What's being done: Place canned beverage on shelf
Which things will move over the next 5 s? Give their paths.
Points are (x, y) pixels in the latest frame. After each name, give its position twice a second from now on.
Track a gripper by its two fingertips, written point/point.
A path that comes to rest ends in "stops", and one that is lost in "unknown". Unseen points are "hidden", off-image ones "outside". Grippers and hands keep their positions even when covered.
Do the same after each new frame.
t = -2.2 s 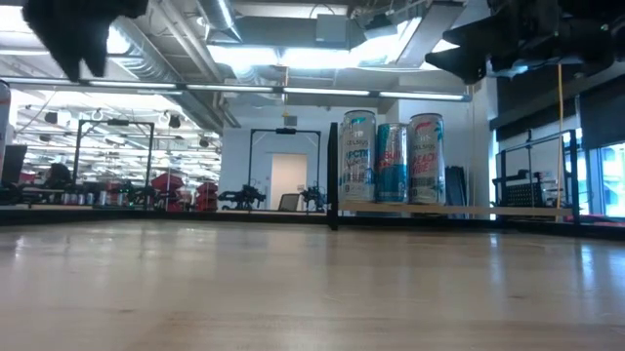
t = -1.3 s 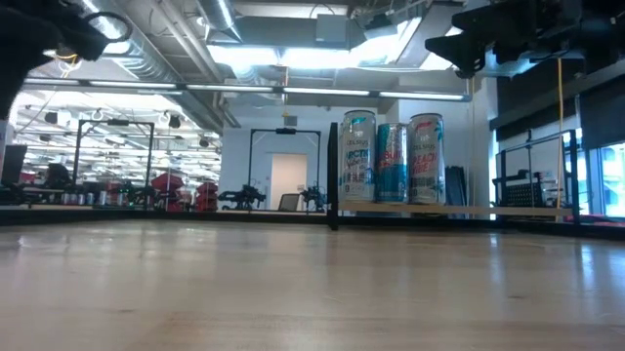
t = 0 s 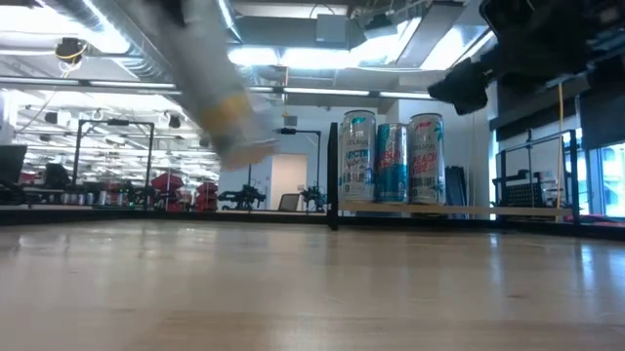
white Celsius Tropical Vibe can: (215, 76) (295, 109) (298, 121) (299, 130) (303, 139) stops
robot's left gripper: (199, 51)/(191, 29) (306, 75)/(285, 53) (304, 80)/(276, 65) (306, 97)/(278, 79) (311, 93)/(274, 78) (240, 43)/(217, 29) (216, 149)/(214, 164) (239, 158)/(271, 152) (238, 150)/(274, 143) (233, 151)/(267, 149) (235, 156)/(268, 156)
robot's right gripper: (473, 60)/(428, 90) (504, 107)/(448, 139) (503, 126)/(448, 156) (502, 125)/(448, 156) (501, 125)/(448, 156) (481, 96)/(430, 127) (385, 119)/(364, 135) (332, 140)/(331, 146) (334, 137)/(324, 150) (365, 130)/(337, 151) (353, 45)/(327, 84)

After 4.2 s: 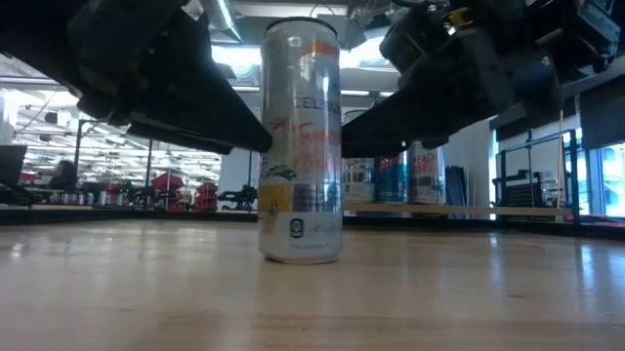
white Celsius Tropical Vibe can: (301, 140) (303, 139) (305, 137) (341, 125) (401, 105) (450, 93) (459, 107) (469, 121) (468, 137) (464, 151) (458, 159)
robot's left gripper: (235, 151)/(269, 147) (232, 153)/(265, 152) (235, 156)/(267, 156) (233, 158)/(265, 159) stops
robot's right gripper: (339, 135)/(325, 151) (392, 111)/(357, 138) (328, 46)/(307, 86) (281, 56)/(274, 77) (345, 8)/(338, 28) (434, 56)/(435, 62) (448, 85)/(452, 89) (454, 97)/(461, 100) (460, 104)/(467, 109) (452, 124)/(460, 129) (441, 135)/(449, 139)

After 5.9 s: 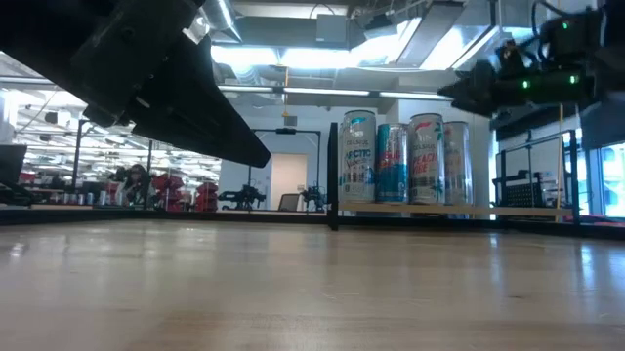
white Celsius Tropical Vibe can: hidden hidden hidden hidden hidden hidden hidden hidden (8, 98) (297, 70) (341, 92)
robot's left gripper: (236, 156)/(265, 161) (284, 85)/(308, 74) outside outside outside outside outside outside outside (274, 47)/(293, 4) (355, 50)/(378, 13)
robot's right gripper: (438, 96)/(451, 107) outside/(443, 26) outside/(423, 27) outside/(400, 6) outside/(394, 8) outside/(395, 7) outside/(394, 10) outside/(391, 12) outside/(415, 26) (560, 64)/(492, 90) (566, 100)/(501, 122)

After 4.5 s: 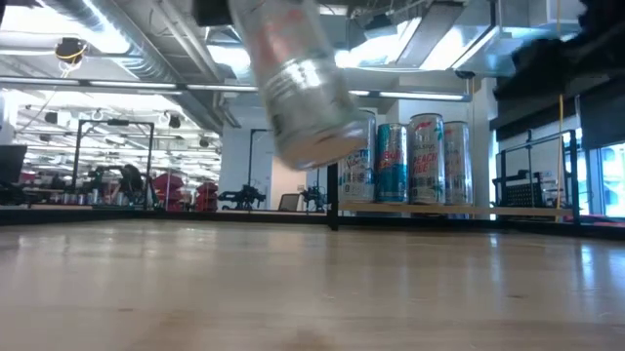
white Celsius Tropical Vibe can: (297, 70) (341, 92) (352, 127) (349, 145) (353, 149) (353, 149) (353, 149) (351, 148) (345, 150) (346, 148) (372, 125)
robot's left gripper: (274, 47)/(293, 4) (355, 50)/(378, 13) (330, 114)/(354, 96) (341, 132)/(375, 112) (343, 89)/(379, 51) (287, 9)/outside (225, 39)/(225, 28) (244, 162)/(261, 159) (249, 175)/(267, 168) stops
robot's right gripper: (560, 64)/(492, 90) (566, 100)/(501, 122) (565, 99)/(500, 121) (565, 99)/(500, 121) (565, 98)/(500, 120) (544, 80)/(485, 108) (474, 92)/(434, 113) (371, 95)/(366, 115) (329, 53)/(337, 78) (333, 83)/(336, 99) (357, 56)/(357, 65)

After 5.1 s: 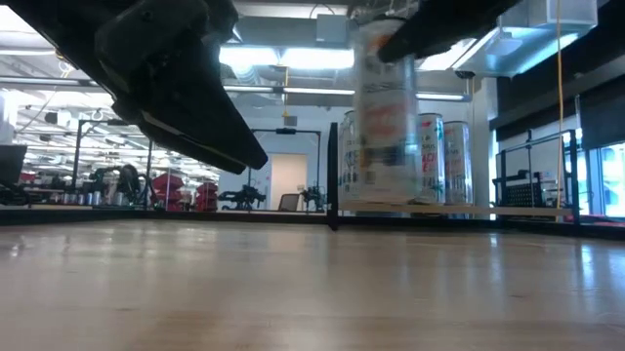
white Celsius Tropical Vibe can: (387, 111) (462, 98) (481, 122) (469, 134) (464, 148) (462, 157) stops
robot's left gripper: (246, 172)/(263, 164) (245, 170)/(261, 162) (249, 171)/(267, 164) (247, 172)/(265, 165) (247, 172)/(265, 165) (247, 171)/(264, 165) (247, 171)/(264, 166) (283, 147)/(304, 138) (306, 95)/(307, 89) (232, 101)/(232, 101) (184, 73)/(184, 73)
robot's right gripper: (374, 53)/(372, 61) (454, 52)/(448, 58) (477, 86)/(476, 89) (464, 105)/(469, 108) (457, 119)/(464, 122) (451, 134)/(457, 136) (452, 120)/(462, 124) (436, 46)/(436, 69) (459, 73)/(455, 78) (492, 80)/(490, 81) (506, 87)/(504, 89)

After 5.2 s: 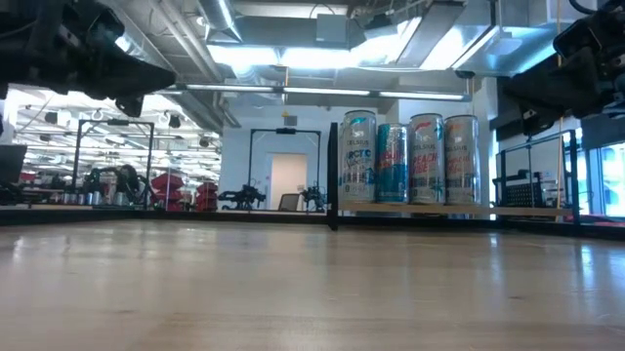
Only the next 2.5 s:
robot's left gripper: (175, 77)/(175, 77) (163, 96)/(163, 96) (162, 85)/(162, 85) stops
robot's right gripper: (506, 90)/(504, 92) (506, 94)/(504, 96) (507, 106)/(505, 108) stops

